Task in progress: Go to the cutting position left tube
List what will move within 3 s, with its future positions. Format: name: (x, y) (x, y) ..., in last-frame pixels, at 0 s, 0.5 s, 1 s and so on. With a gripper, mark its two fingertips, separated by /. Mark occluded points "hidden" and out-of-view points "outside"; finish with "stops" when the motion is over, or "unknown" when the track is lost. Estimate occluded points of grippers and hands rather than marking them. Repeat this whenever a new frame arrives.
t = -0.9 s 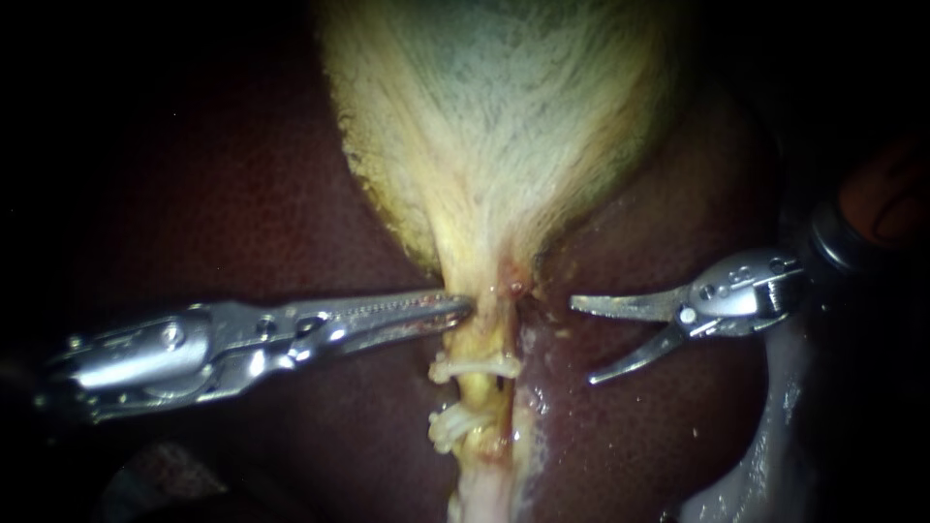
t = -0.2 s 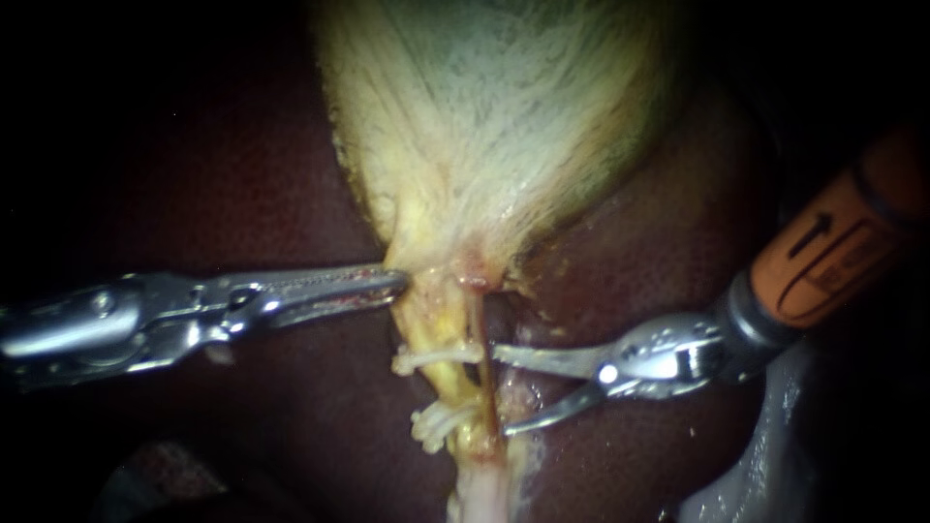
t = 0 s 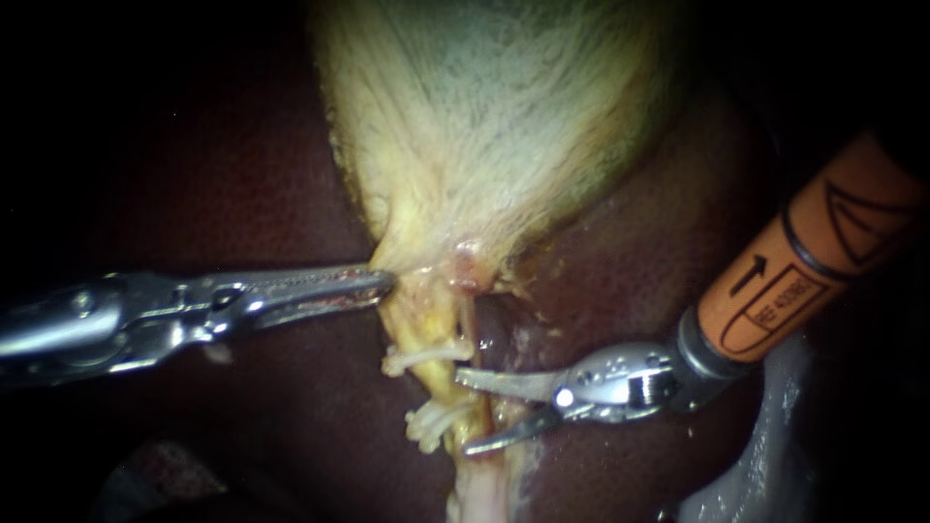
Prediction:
yellow duct with white clips: (433, 353) (429, 373) (433, 376) stops
left gripper: (392, 276)/(392, 286) (394, 317)/(394, 327) (414, 308)/(413, 318) (442, 304)/(440, 315) (435, 294)/(434, 305) (428, 286)/(428, 297) (434, 294)/(434, 304)
right gripper: (455, 375)/(465, 450) (455, 363)/(468, 437) (410, 386)/(420, 463) (385, 379)/(385, 455) (392, 382)/(393, 459) (394, 383)/(397, 459) (384, 382)/(386, 459)

